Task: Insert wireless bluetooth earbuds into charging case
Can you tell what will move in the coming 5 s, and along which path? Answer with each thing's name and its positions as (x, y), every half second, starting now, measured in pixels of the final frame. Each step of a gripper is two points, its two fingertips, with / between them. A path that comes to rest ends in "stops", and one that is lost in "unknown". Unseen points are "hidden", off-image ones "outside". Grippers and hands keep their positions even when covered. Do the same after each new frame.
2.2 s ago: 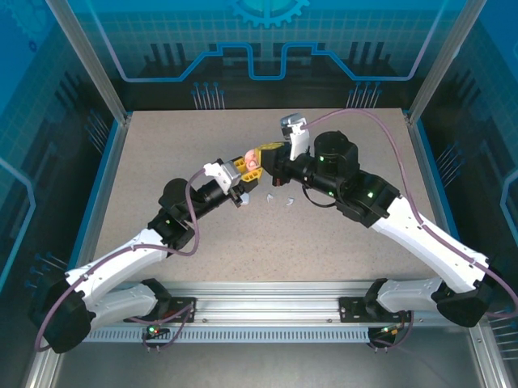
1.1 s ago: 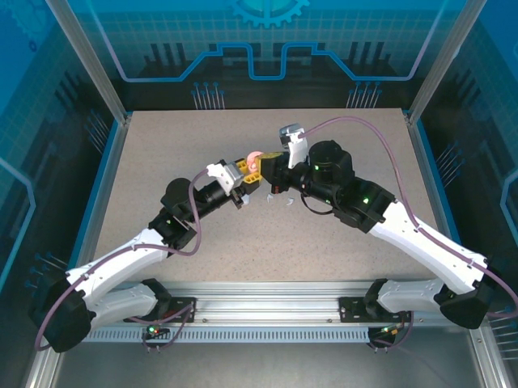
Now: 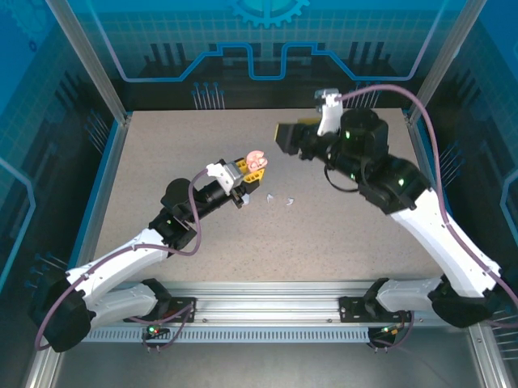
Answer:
round pink charging case: (255, 162) (258, 165) (264, 173) (249, 170) (237, 167) (224, 165) (224, 165) (223, 165) (223, 165) hidden hidden
robot's left gripper: (256, 159)/(260, 165) (258, 161)/(262, 167) (264, 168)/(268, 173) (258, 170)/(262, 174) (236, 160)/(240, 159) (226, 163)/(230, 161) (219, 166)/(233, 161) (193, 141)/(219, 134) (178, 154)/(202, 142) (164, 153)/(185, 138) (157, 154)/(177, 137)
robot's right gripper: (281, 122)/(300, 121) (252, 127)/(271, 124) (264, 155)/(282, 151) (308, 175)/(328, 178) (304, 200)/(322, 202) (307, 198)/(325, 200) (307, 197)/(325, 200) (289, 189)/(313, 191) (244, 184)/(267, 182) (227, 185)/(251, 184) (229, 192)/(252, 192)

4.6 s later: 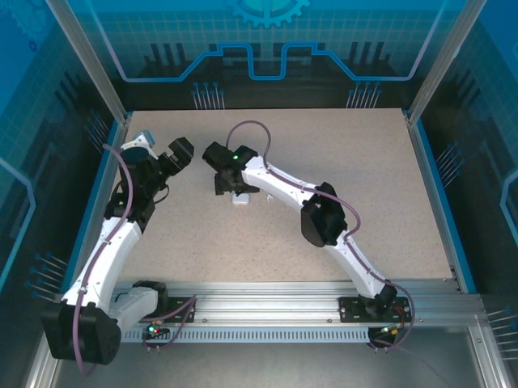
white charging case: (240, 199) (240, 199) (238, 200) (237, 200) (237, 200) (241, 203) (249, 207) (252, 193) (247, 189) (243, 190) (242, 190)
robot's left gripper: (162, 155)/(183, 140) (157, 153)/(177, 137) (159, 155)/(178, 138) (161, 158)/(181, 142) (162, 158)/(182, 143) (170, 160)/(189, 146) (194, 199)/(210, 187) (220, 206)/(236, 197) (225, 200)/(240, 192) (231, 190)/(243, 184) (235, 187)/(242, 184)
robot's right gripper: (227, 185)/(251, 185) (229, 193)/(251, 193) (230, 194)/(248, 195) (230, 195)/(249, 196) (230, 196)/(249, 196) (233, 198)/(248, 198) (243, 198)/(259, 201) (249, 180)/(262, 188) (245, 180)/(255, 190) (241, 179)/(251, 190) (238, 180)/(249, 191)

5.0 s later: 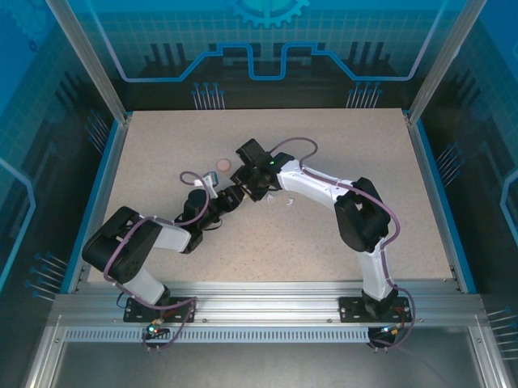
white charging case: (242, 190) (242, 189) (246, 183) (251, 174) (254, 179) (254, 179) (255, 180) (256, 181) (258, 179) (261, 176) (264, 173)
robot's left gripper: (235, 187)/(242, 184) (237, 184)/(241, 183) (240, 183)/(243, 182) (250, 169)/(253, 169) (253, 174)/(256, 175) (252, 174)/(254, 175) (253, 175)/(255, 176) (256, 177)/(257, 178) (256, 177)/(257, 178) (255, 175)/(257, 176) (249, 171)/(262, 175)
robot's right gripper: (238, 179)/(249, 191) (238, 178)/(248, 189) (265, 148)/(281, 164) (273, 179)/(288, 181) (264, 179)/(276, 178) (267, 175)/(278, 176) (276, 177)/(286, 177) (268, 175)/(275, 175) (263, 181)/(268, 180) (263, 180)/(263, 180) (275, 173)/(275, 173)

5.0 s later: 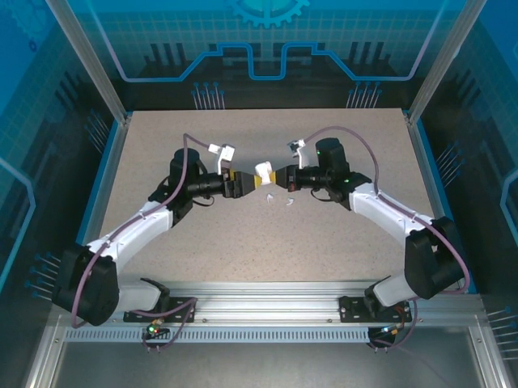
white charging case: (264, 173) (270, 169) (271, 185) (270, 189) (270, 189) (270, 189) (338, 223) (389, 241) (397, 244) (395, 243) (393, 242)
robot's left gripper: (249, 173)/(261, 177) (256, 158)/(269, 169) (256, 184)/(265, 190) (262, 192)/(269, 196) (266, 195)/(270, 197) (267, 192)/(268, 193) (260, 174)/(260, 174) (248, 177)/(263, 182) (250, 163)/(271, 168) (263, 163)/(285, 170) (263, 163)/(284, 171)
robot's right gripper: (273, 174)/(273, 174) (277, 168)/(277, 168) (279, 183)/(279, 183) (276, 187)/(276, 187) (276, 187)/(276, 187) (280, 183)/(286, 179) (285, 175)/(297, 170) (315, 178)/(334, 183) (379, 193)/(397, 211) (390, 221)/(404, 242) (377, 215)/(391, 234)

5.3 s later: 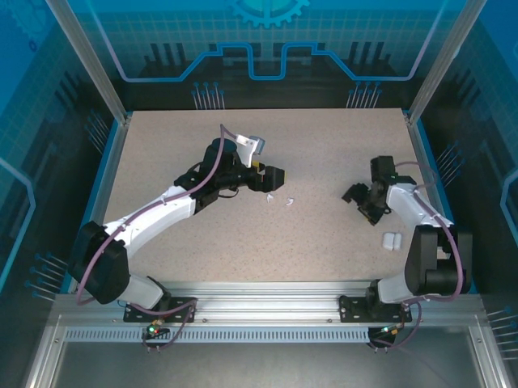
white charging case: (392, 241) (392, 241) (386, 239) (360, 245) (359, 245) (356, 245) (349, 244) (343, 243) (343, 243) (341, 243) (321, 236)
robot's left gripper: (263, 164)/(285, 171) (272, 161)/(294, 170) (276, 160)/(298, 171) (276, 160)/(298, 171) (278, 163)/(299, 175) (275, 163)/(297, 175) (273, 161)/(295, 173) (268, 164)/(291, 176) stops
robot's right gripper: (351, 201)/(367, 216) (397, 206)/(412, 231) (385, 215)/(399, 237) (339, 212)/(357, 229) (361, 214)/(381, 235) (350, 224)/(368, 243) (308, 208)/(330, 220) (321, 212)/(346, 220) (332, 233)/(359, 241) (328, 229)/(352, 243) (309, 226)/(333, 237)

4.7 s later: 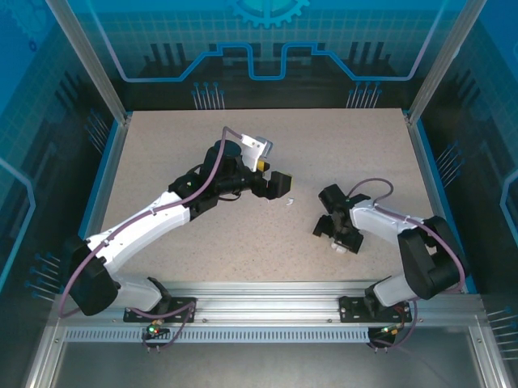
white charging case: (341, 243) (308, 231) (308, 231) (308, 231) (308, 231) (308, 231) (301, 229) (304, 223) (304, 210) (300, 201) (296, 199)
robot's left gripper: (268, 163)/(291, 175) (266, 166)/(289, 178) (244, 158)/(272, 166) (225, 153)/(254, 156) (223, 153)/(251, 154) (224, 154)/(252, 156) (227, 155)/(255, 156) (227, 161)/(254, 161) (250, 179)/(272, 182) (262, 187)/(279, 190) (267, 185)/(280, 191)
robot's right gripper: (325, 233)/(349, 246) (293, 217)/(318, 225) (292, 217)/(315, 216) (299, 227)/(316, 222) (302, 232)/(314, 227) (307, 231)/(311, 229) (307, 225)/(311, 224) (311, 223)/(314, 223) (307, 207)/(310, 207) (304, 201)/(306, 201) (300, 199)/(302, 199)

